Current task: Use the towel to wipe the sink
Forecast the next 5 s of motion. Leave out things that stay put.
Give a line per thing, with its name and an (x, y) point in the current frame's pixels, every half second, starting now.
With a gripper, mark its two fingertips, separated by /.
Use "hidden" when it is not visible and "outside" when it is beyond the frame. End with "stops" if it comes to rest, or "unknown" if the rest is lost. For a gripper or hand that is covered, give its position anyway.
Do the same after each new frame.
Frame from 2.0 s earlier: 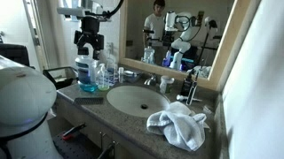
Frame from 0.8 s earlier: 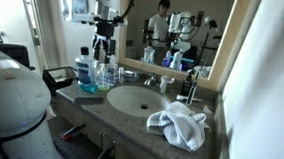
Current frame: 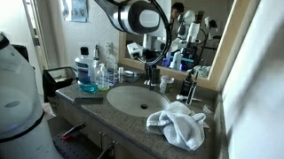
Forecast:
white towel: (178, 125) (179, 126) (181, 128) (181, 129) (181, 130) (167, 122) (146, 118) (139, 121) (130, 118) (117, 113) (113, 113)
dark wide-tooth comb: (88, 101) (88, 101) (88, 101) (88, 101) (88, 101) (88, 101) (88, 101) (88, 101) (86, 101) (81, 101) (80, 101)
gripper: (152, 89)/(147, 80) (167, 112)/(167, 100) (172, 129)/(177, 116) (174, 131)/(177, 124) (174, 130)/(175, 129) (156, 109)/(157, 109) (130, 97)/(131, 97) (115, 104)/(116, 103) (113, 104)/(115, 103) (100, 99)/(102, 98) (96, 102)/(98, 101)

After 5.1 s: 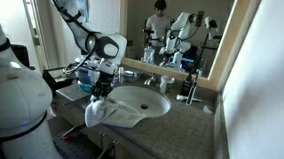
white towel: (112, 113) (119, 119) (119, 116) (119, 113) (114, 112) (108, 111) (118, 120) (123, 122) (119, 116) (115, 112) (109, 112)
gripper: (96, 103)/(98, 103) (106, 114)/(108, 114) (115, 118)/(117, 118) (110, 106)/(112, 106) (98, 97)/(100, 97) (96, 101)/(98, 101) (111, 114)/(113, 114) (126, 125)/(128, 125) (120, 110)/(122, 110) (104, 101)/(106, 101) (95, 103)/(96, 103)

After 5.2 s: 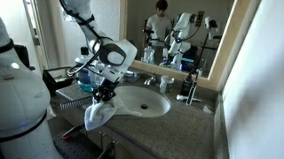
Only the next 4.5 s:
white towel: (107, 112) (114, 122) (127, 128) (137, 123) (158, 118) (185, 114) (196, 121) (191, 134) stops
gripper: (96, 106)/(98, 106) (108, 116)/(110, 117) (124, 133)/(126, 133) (137, 115)/(139, 115) (155, 109)/(157, 109) (190, 99)/(192, 97) (200, 101)/(210, 97) (184, 95)/(203, 86) (161, 66)/(176, 60) (142, 45)/(155, 41)

